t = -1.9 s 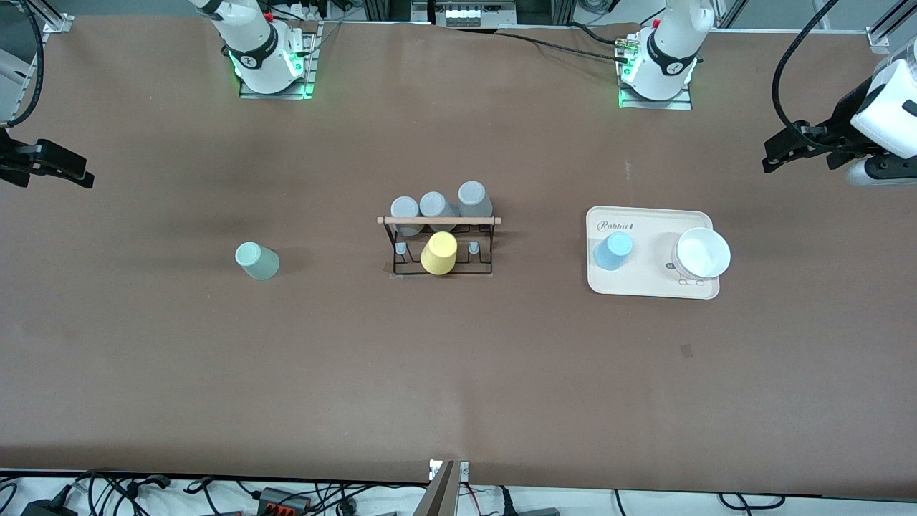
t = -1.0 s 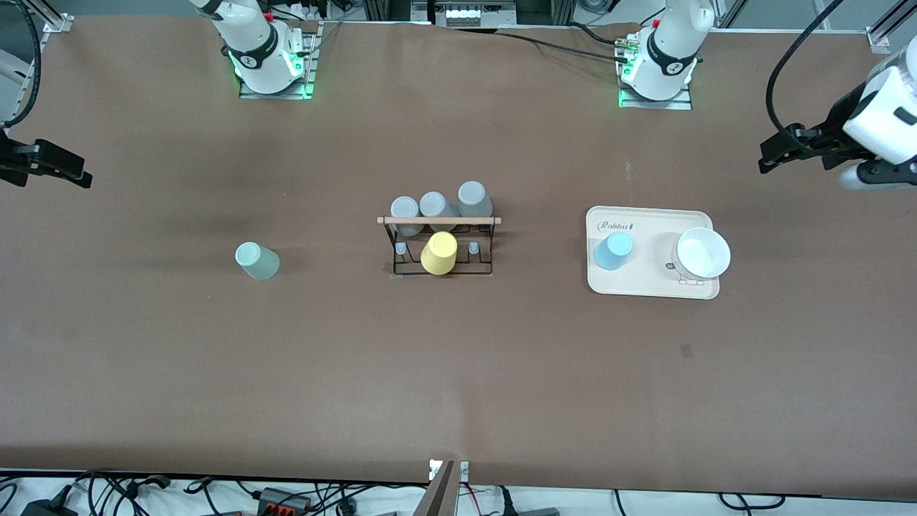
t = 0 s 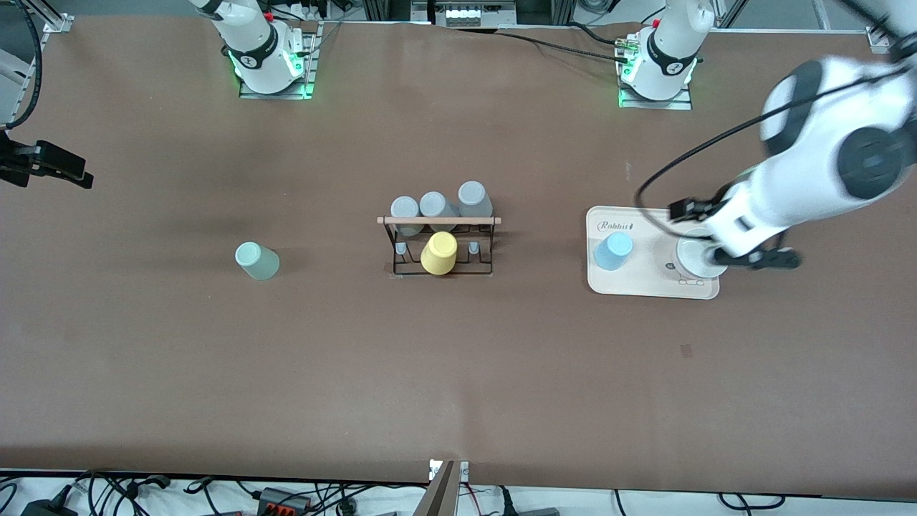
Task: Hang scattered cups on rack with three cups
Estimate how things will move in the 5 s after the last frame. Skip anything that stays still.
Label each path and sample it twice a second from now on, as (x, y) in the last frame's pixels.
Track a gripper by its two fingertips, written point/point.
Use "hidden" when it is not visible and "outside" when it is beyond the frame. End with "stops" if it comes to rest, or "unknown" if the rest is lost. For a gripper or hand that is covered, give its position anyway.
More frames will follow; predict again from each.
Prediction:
light blue cup: (613, 251) (613, 251) (613, 251) (613, 251) (615, 252) (619, 260) (605, 274) (523, 279) (483, 267) (480, 259) (474, 254)
robot's left gripper: (674, 219)/(724, 221) (622, 253)/(664, 256) (605, 249)/(643, 253) (601, 252)/(637, 256) (605, 251)/(630, 254) (608, 259)/(635, 262) (595, 266)/(626, 268) (509, 275)/(539, 269) (470, 267)/(498, 255) (469, 260)/(497, 248) (464, 253)/(492, 242)

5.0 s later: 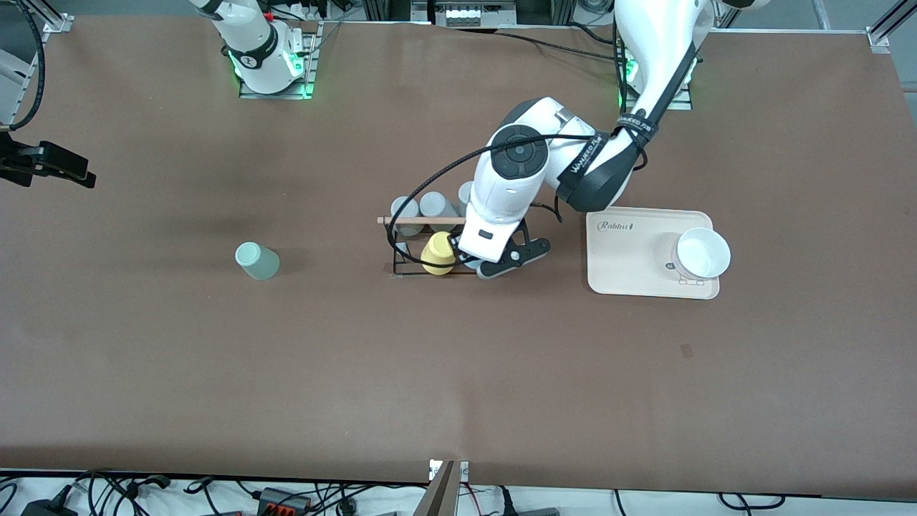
robot's left gripper: (464, 253)/(492, 242) (461, 248)/(489, 238) (462, 249)/(489, 238) (463, 249)/(490, 237) (457, 250)/(496, 234) (500, 256)/(545, 244) (601, 259)/(654, 259) (713, 257)/(769, 260) (784, 208)/(844, 207) (789, 193)/(848, 191) (786, 193)/(846, 191)
robot's right gripper: (32, 181)/(91, 182) (33, 179)/(92, 181) (34, 179)/(92, 181) (34, 179)/(92, 181) (34, 179)/(92, 181) (36, 180)/(94, 181) (54, 187)/(109, 189) (93, 201)/(142, 201) (161, 242)/(203, 243) (206, 253)/(245, 256) (219, 249)/(257, 254)

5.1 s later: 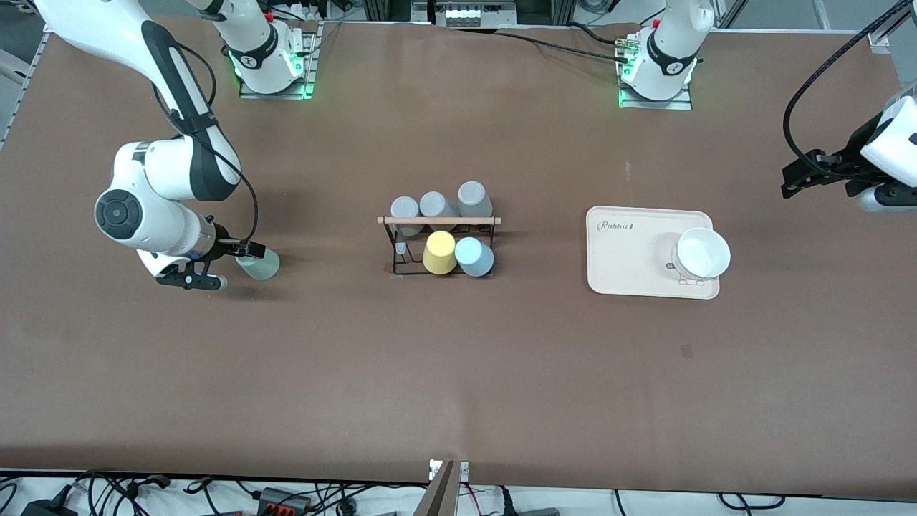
mint green cup: (256, 261) (256, 261) (255, 267) (289, 254) (350, 236) (371, 245) (382, 254) (386, 250) (392, 249) (397, 249) (401, 250)
robot's right gripper: (221, 249)/(258, 254) (226, 251)/(261, 255) (233, 259)/(258, 262) (267, 247)/(294, 249) (326, 224)/(356, 227) (348, 233)/(377, 237) (361, 242)/(390, 246) (361, 239)/(391, 243) (367, 236)/(397, 240) (380, 234)/(409, 238) (378, 239)/(406, 243)

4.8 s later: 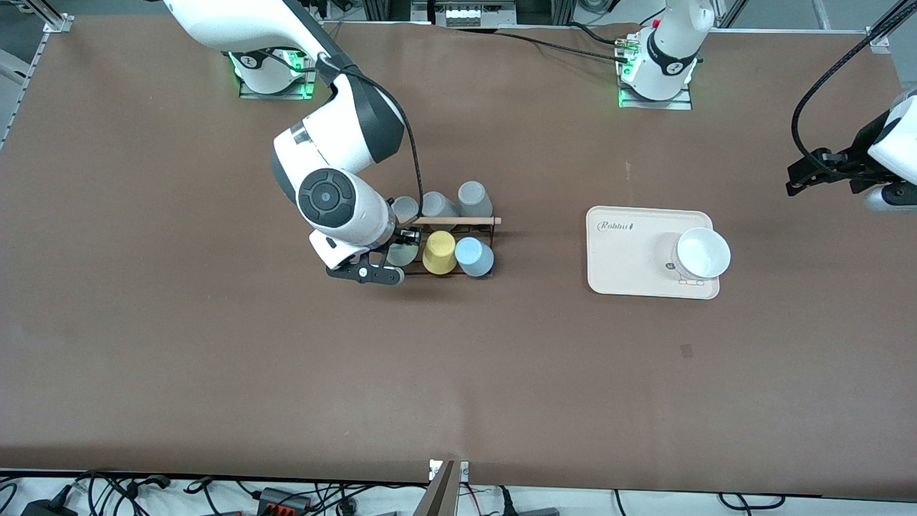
robot's left gripper: (791, 190)/(850, 188) (792, 190)/(852, 188) (793, 190)/(852, 188) (793, 190)/(852, 188) (793, 190)/(852, 189) (793, 190)/(853, 188) (793, 189)/(852, 188) (789, 186)/(848, 186) (771, 177)/(828, 179) stops
robot's right gripper: (379, 236)/(407, 240) (382, 241)/(414, 250) (350, 239)/(394, 254) (262, 250)/(306, 268) (184, 263)/(226, 282) (126, 258)/(165, 281) (73, 227)/(116, 246) (57, 201)/(107, 212) (49, 197)/(103, 208) (57, 199)/(111, 209) (59, 200)/(114, 209)

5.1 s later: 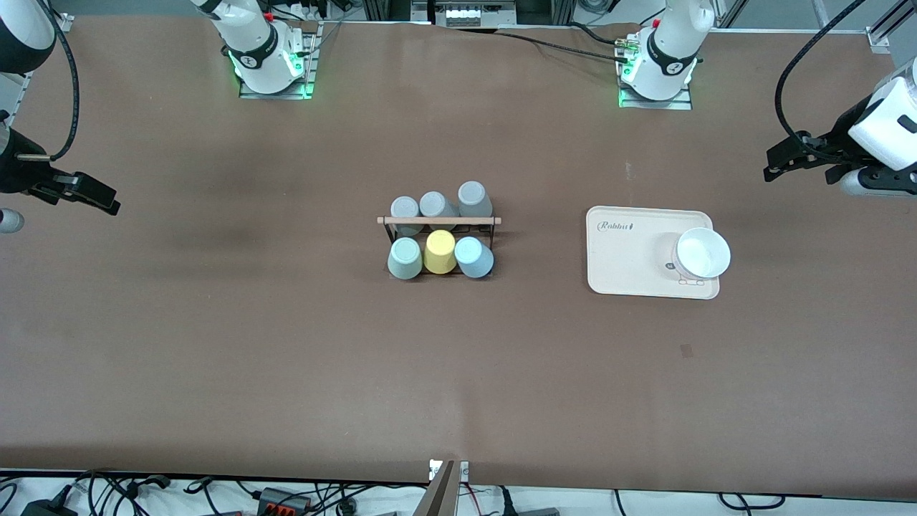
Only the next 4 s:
robot's right gripper: (59, 200)/(114, 209) (64, 200)/(116, 210) (55, 193)/(108, 203) (55, 190)/(109, 200) (53, 185)/(106, 195) (46, 182)/(101, 193) stops

